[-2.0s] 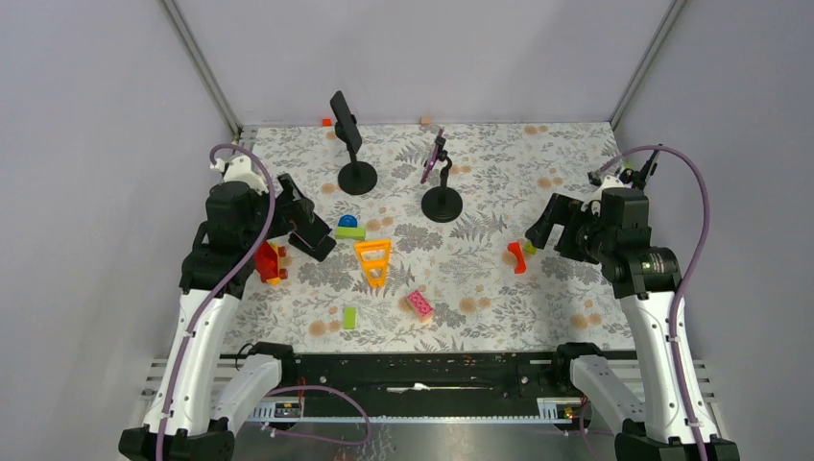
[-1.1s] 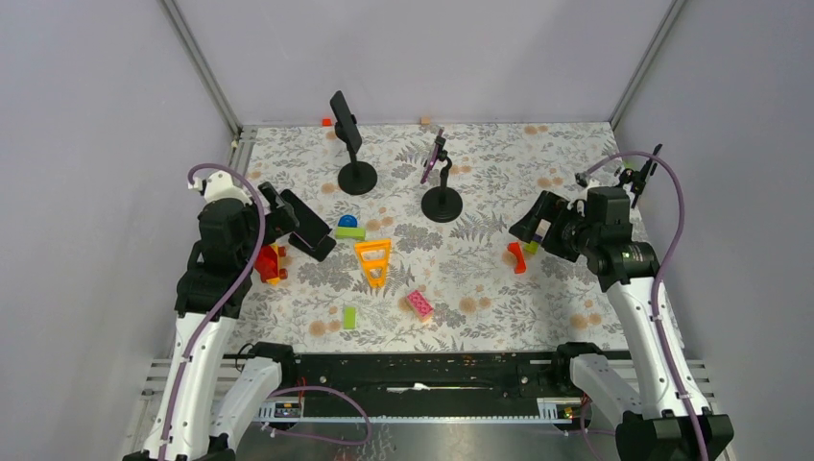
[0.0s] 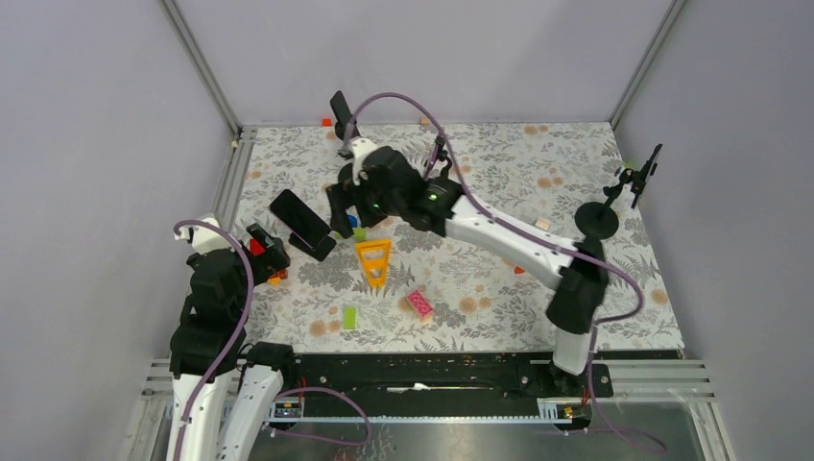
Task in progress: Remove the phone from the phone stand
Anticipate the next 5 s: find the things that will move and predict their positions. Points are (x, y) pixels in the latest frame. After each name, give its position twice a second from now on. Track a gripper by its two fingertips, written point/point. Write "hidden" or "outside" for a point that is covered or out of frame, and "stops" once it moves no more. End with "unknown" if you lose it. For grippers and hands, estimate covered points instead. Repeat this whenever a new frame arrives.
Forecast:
black phone: (300, 218) (300, 218) (300, 218) (300, 218) (300, 218) (299, 217) (295, 212) (299, 200) (356, 218) (436, 251) (474, 271)
robot's left gripper: (240, 258)/(278, 239) (231, 264)/(268, 242) (230, 264)/(268, 242) (230, 264)/(268, 242) (230, 264)/(268, 242) (231, 264)/(268, 242) (231, 264)/(268, 242) (231, 264)/(268, 242) (232, 264)/(269, 242) (244, 252)/(280, 232) (254, 243)/(290, 225)
robot's right gripper: (332, 225)/(363, 207) (289, 217)/(316, 197) (289, 228)/(313, 207) (290, 236)/(312, 214) (291, 236)/(313, 214) (292, 236)/(311, 217) (287, 231)/(306, 212) (290, 216)/(312, 195) (351, 235)/(375, 216) (427, 266)/(455, 255) (463, 276)/(492, 274)

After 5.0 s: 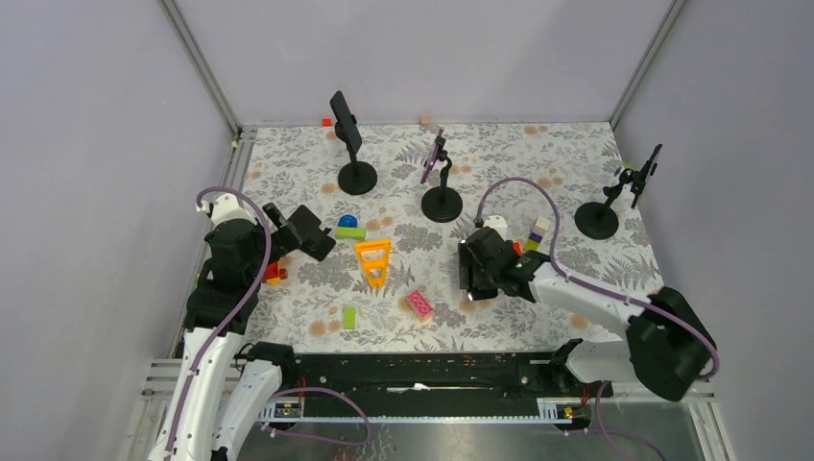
robot's left gripper: (254, 243)/(291, 225) (257, 244)/(295, 228) (257, 244)/(294, 228) (265, 241)/(302, 227) (295, 227)/(329, 219) (301, 239)/(335, 235) stops
robot's right gripper: (463, 278)/(492, 275) (470, 278)/(499, 276) (467, 270)/(501, 267) (469, 265)/(505, 262) (455, 229)/(488, 214) (444, 181)/(469, 162) (445, 183)/(469, 167) (448, 173)/(469, 152) (440, 163)/(454, 146) (434, 163)/(445, 149) (436, 164)/(440, 157)

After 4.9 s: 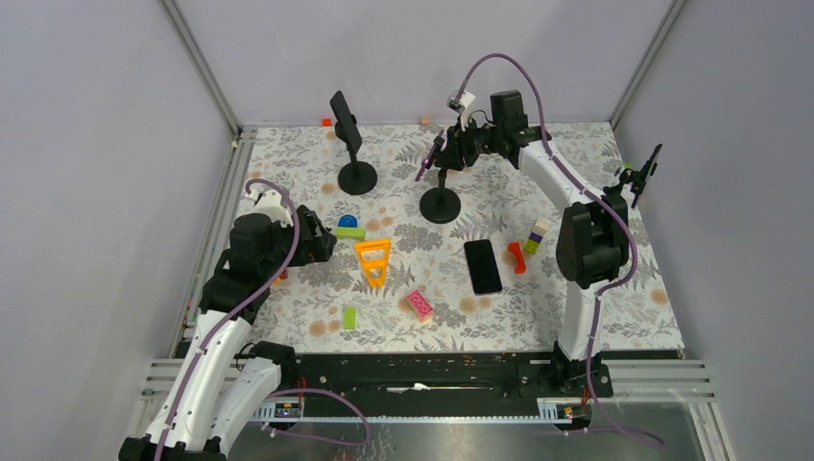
purple-cased phone: (429, 155) (431, 169) (420, 224) (423, 232) stops
black round-base clamp phone stand: (440, 187) (441, 200) (433, 252) stops
robot's left gripper: (299, 241)/(334, 237) (300, 241)/(334, 237) (302, 241)/(336, 239) (305, 241)/(338, 239) (314, 206)/(346, 207) (366, 195)/(390, 228) (385, 218)/(389, 261) (406, 229)/(402, 268) (418, 230)/(412, 269) (427, 225)/(419, 264) (432, 221)/(424, 259)
robot's right gripper: (436, 164)/(441, 157) (437, 175)/(442, 169) (427, 229)/(429, 220) (432, 241)/(436, 225) (446, 243)/(457, 219) (458, 234)/(479, 233) (465, 244)/(486, 244) (466, 249)/(487, 249) (466, 253)/(487, 253) stops

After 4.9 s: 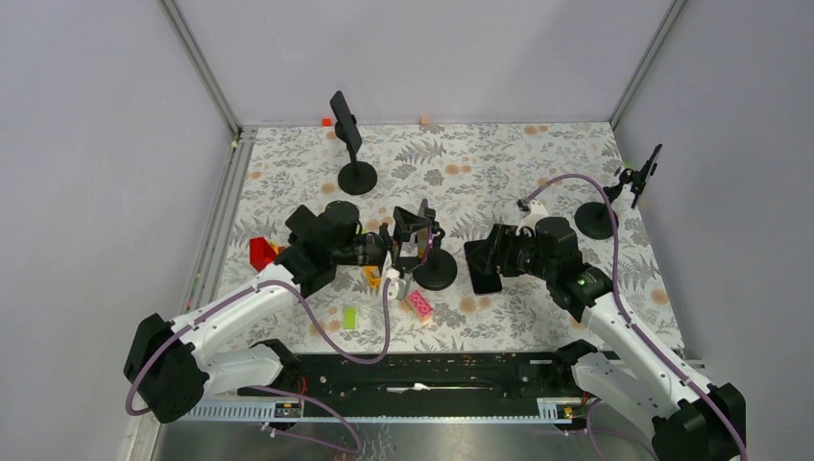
purple-cased phone: (424, 232) (424, 232) (425, 232) (424, 233) (426, 235) (431, 232) (432, 230) (432, 232) (430, 248) (426, 261) (425, 262)
black round-base clamp phone stand: (434, 256) (434, 256) (435, 256) (435, 258) (434, 260) (437, 263) (441, 266) (443, 271) (444, 283) (447, 291) (448, 292)
robot's left gripper: (432, 222)/(424, 260) (437, 221)/(427, 258) (436, 223)/(428, 252) (435, 224)/(429, 255) (437, 221)/(435, 255) (440, 221)/(443, 255) (439, 221)/(447, 250) (442, 228)/(446, 257) (442, 242)/(435, 274) (442, 253)/(426, 284) (440, 254)/(424, 285)
robot's right gripper: (467, 257)/(489, 257) (468, 258)/(490, 259) (468, 258)/(490, 259) (464, 258)/(485, 257) (455, 249)/(471, 240) (454, 255)/(470, 245) (454, 260)/(469, 245) (450, 262)/(463, 240) (448, 275)/(454, 249) (447, 292)/(453, 262) (440, 289)/(448, 262)

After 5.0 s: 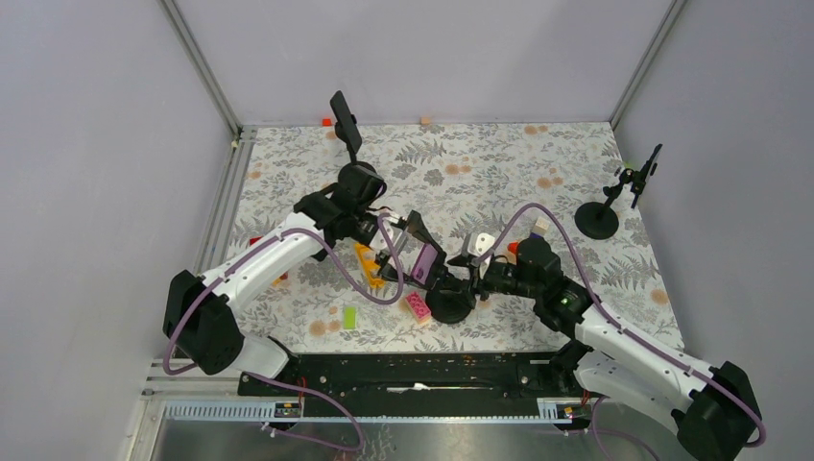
purple-cased phone: (425, 262) (427, 259) (432, 250) (432, 249) (432, 248) (435, 246) stops
robot's left gripper: (441, 254)/(424, 285) (442, 250)/(426, 281) (445, 244)/(435, 274) (445, 244)/(437, 273) (445, 240)/(437, 275) (445, 242)/(440, 270) (446, 244)/(440, 272) (449, 241)/(444, 267) (450, 238)/(447, 263) (447, 242)/(444, 269) (450, 245)/(447, 274)
robot's right gripper: (439, 289)/(447, 263) (434, 278)/(439, 264) (435, 276)/(439, 262) (434, 274)/(438, 262) (433, 274)/(437, 263) (433, 273)/(438, 261) (433, 273)/(438, 262) (434, 270)/(439, 259) stops

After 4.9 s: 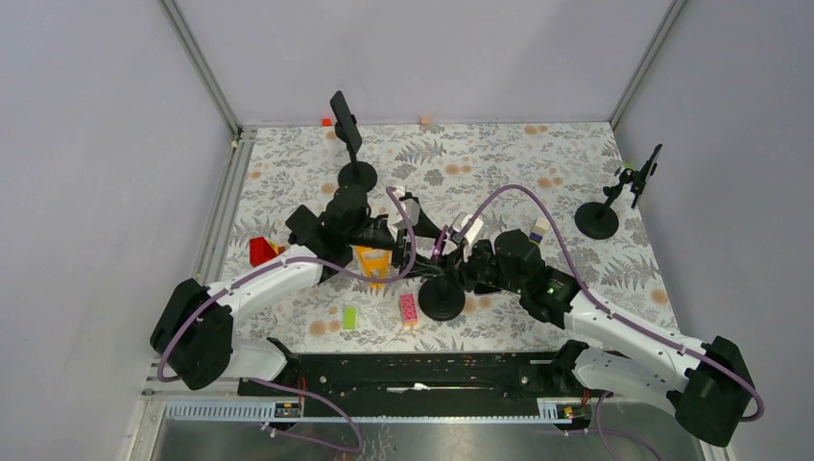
black phone: (482, 266) (482, 266) (482, 266) (482, 266) (482, 266) (482, 266) (484, 266) (489, 266) (500, 260) stops
purple-cased phone: (439, 245) (443, 246) (440, 247) (441, 248) (443, 249) (441, 253) (436, 258) (440, 267) (460, 304) stops
black round-base clamp phone stand: (441, 281) (443, 280) (444, 281) (445, 281) (446, 281) (448, 283) (452, 280) (458, 274) (467, 250) stops
robot's left gripper: (449, 244)/(446, 273) (452, 244)/(450, 275) (448, 243)/(450, 274) (450, 243)/(454, 274) (450, 247)/(454, 278) (452, 249)/(458, 279) (444, 258)/(453, 287) (443, 261)/(453, 288) (455, 308)/(455, 308) (452, 301)/(452, 301) (441, 288)/(441, 288)
robot's right gripper: (436, 267)/(442, 258) (439, 265)/(446, 256) (439, 265)/(446, 256) (441, 263)/(448, 255) (441, 264)/(448, 255) (444, 265)/(451, 257) (454, 257)/(462, 252) (458, 253)/(465, 248) (475, 227)/(483, 225) stops

